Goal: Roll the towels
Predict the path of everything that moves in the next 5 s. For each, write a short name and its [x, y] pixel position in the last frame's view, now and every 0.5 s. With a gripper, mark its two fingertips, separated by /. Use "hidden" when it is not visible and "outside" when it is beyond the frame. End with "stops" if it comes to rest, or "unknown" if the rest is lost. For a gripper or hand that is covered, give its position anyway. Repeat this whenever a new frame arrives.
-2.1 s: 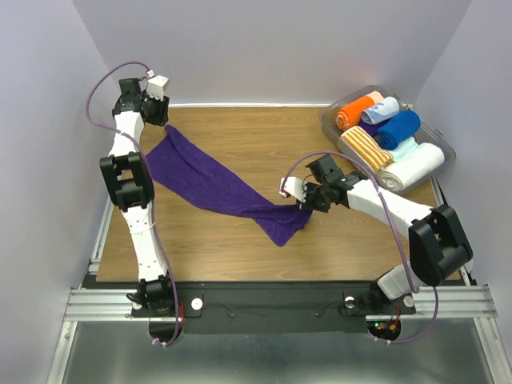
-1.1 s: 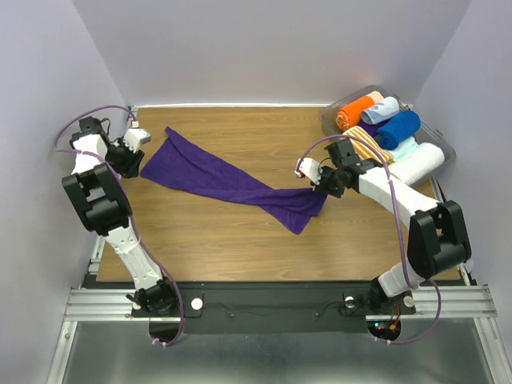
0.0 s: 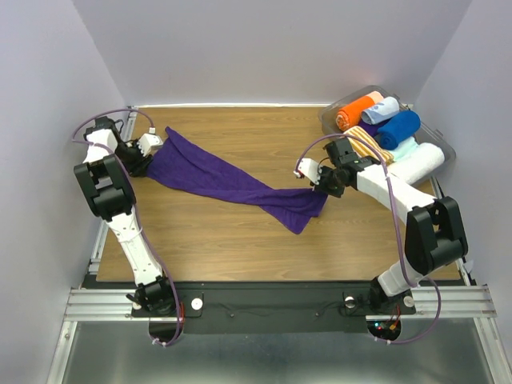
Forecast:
purple towel: [225, 180] [228, 180] [252, 177] [243, 193] [235, 210] [236, 207] [234, 195] stops
robot's left gripper: [143, 166]/[148, 175] [148, 169]/[148, 169] [118, 135]/[118, 135] [109, 166]/[109, 166] [111, 176]/[111, 176] [138, 174]/[138, 174] [140, 161]/[140, 161] [129, 153]/[144, 153] [141, 201]/[146, 203] [140, 224]/[145, 226] [135, 215]/[143, 218]
robot's right gripper: [327, 191]/[327, 191] [328, 186]/[328, 186] [338, 163]/[338, 163] [365, 151]/[365, 151] [360, 169]/[360, 169] [335, 178]/[335, 178] [328, 165]/[328, 165] [325, 164]/[335, 153] [325, 204]/[328, 198] [339, 227]/[341, 224] [317, 195]/[319, 192]

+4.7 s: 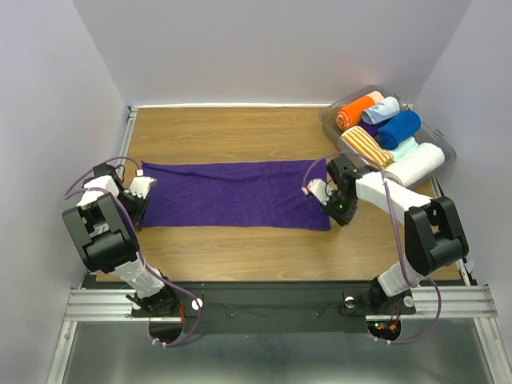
purple towel: [235, 194] [235, 194] [239, 198] [242, 201] [242, 202] [243, 204] stops
robot's left gripper: [137, 226]/[142, 228] [135, 208]/[144, 211] [142, 215]/[148, 217] [134, 194]/[141, 197] [153, 208]/[159, 211] [144, 216]/[154, 220] [117, 128]/[141, 138] [124, 126]/[146, 135] [128, 134]/[148, 143] [128, 136]/[149, 144] [133, 145]/[147, 151]
robot's right gripper: [341, 224]/[342, 221] [315, 215]/[317, 213] [328, 226]/[329, 224] [331, 214]/[332, 211] [330, 228]/[332, 225] [335, 238]/[337, 234] [305, 171]/[321, 152] [330, 167]/[338, 160] [335, 171]/[340, 164] [336, 175]/[340, 170] [338, 171]/[338, 171]

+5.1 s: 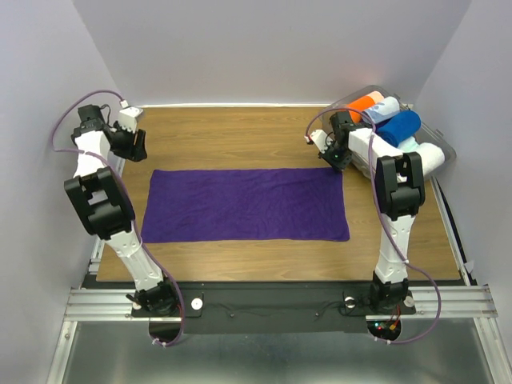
purple towel: [246, 205] [246, 205] [246, 205] [245, 204] [241, 198] [235, 196] [237, 202] [238, 206] [239, 209] stops
robot's left gripper: [135, 150]/[148, 155] [149, 162]/[161, 168] [153, 169]/[159, 172] [153, 166]/[153, 166] [148, 157]/[148, 157] [133, 166]/[133, 166] [136, 193]/[136, 193] [138, 198]/[138, 198] [136, 204]/[136, 204] [138, 215]/[138, 215] [138, 213]/[138, 213]
robot's right gripper: [338, 171]/[338, 171] [337, 172]/[337, 172] [337, 172]/[337, 172] [337, 177]/[337, 177] [337, 169]/[337, 169] [339, 176]/[339, 176] [339, 193]/[339, 193] [338, 202]/[338, 202] [341, 204]/[341, 204] [342, 215]/[343, 214] [340, 212]/[340, 211]

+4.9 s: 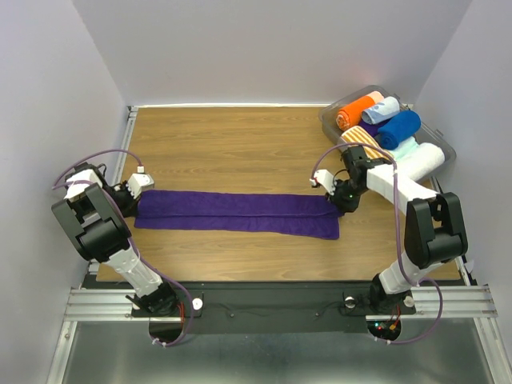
robot's left gripper: [138, 213]/[138, 213] [129, 192]/[129, 192] [127, 199]/[127, 199] [132, 214]/[132, 214] [130, 214]/[130, 214] [130, 223]/[132, 232] [147, 199]/[150, 203] [160, 201]/[164, 203] [179, 187]/[182, 197] [200, 216]/[200, 226] [199, 221]/[199, 222]
robot's right gripper: [340, 212]/[341, 211] [340, 209]/[340, 209] [342, 207]/[342, 207] [340, 216]/[340, 216] [344, 223]/[344, 223] [347, 234]/[349, 217] [317, 208]/[319, 202] [320, 223]/[322, 218] [311, 208]/[314, 203] [311, 227]/[314, 222] [311, 233]/[313, 227]

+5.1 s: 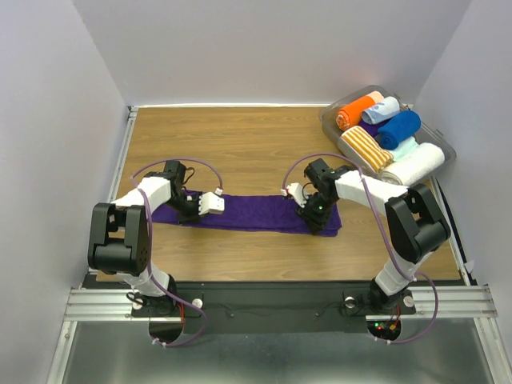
robot's left gripper: [199, 221]/[199, 221] [197, 221]/[197, 221] [192, 214]/[192, 221] [177, 195]/[182, 204] [133, 202]/[143, 206] [123, 209]/[134, 210] [126, 213]/[135, 214] [128, 212]/[137, 213] [134, 212]/[139, 213] [133, 209]/[133, 209] [127, 191]/[136, 194]
robot's right gripper: [312, 233]/[314, 229] [314, 230]/[314, 230] [315, 225]/[316, 224] [331, 237]/[331, 237] [336, 234]/[336, 234] [329, 226]/[334, 222] [328, 230]/[332, 227] [329, 230]/[334, 226] [335, 230]/[339, 226] [336, 229]/[339, 226] [321, 202]/[325, 197]

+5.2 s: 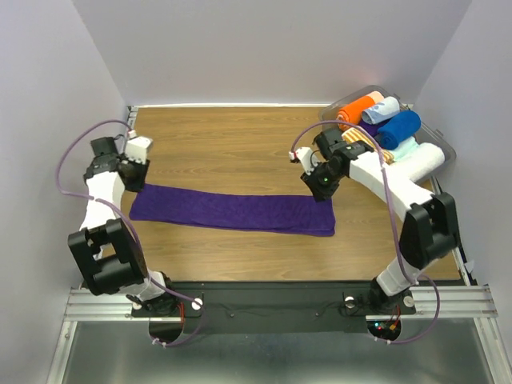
purple towel: [233, 212] [238, 208] [247, 199] [251, 196] [254, 201] [252, 200] [248, 198] stops
robot's left gripper: [137, 183]/[145, 185] [170, 204]/[170, 204] [197, 150]/[198, 150] [221, 135]/[226, 138] [220, 154]/[223, 155] [240, 146]/[242, 147] [196, 136]/[216, 146] [220, 224]/[219, 245] [251, 272]/[242, 287] [261, 267]/[256, 282] [261, 280]/[261, 281]
robot's right gripper: [317, 200]/[319, 198] [324, 221]/[324, 221] [302, 249]/[302, 249] [275, 240]/[275, 240] [289, 247]/[289, 247] [263, 259]/[263, 259] [263, 263]/[264, 261] [280, 212]/[282, 210] stops

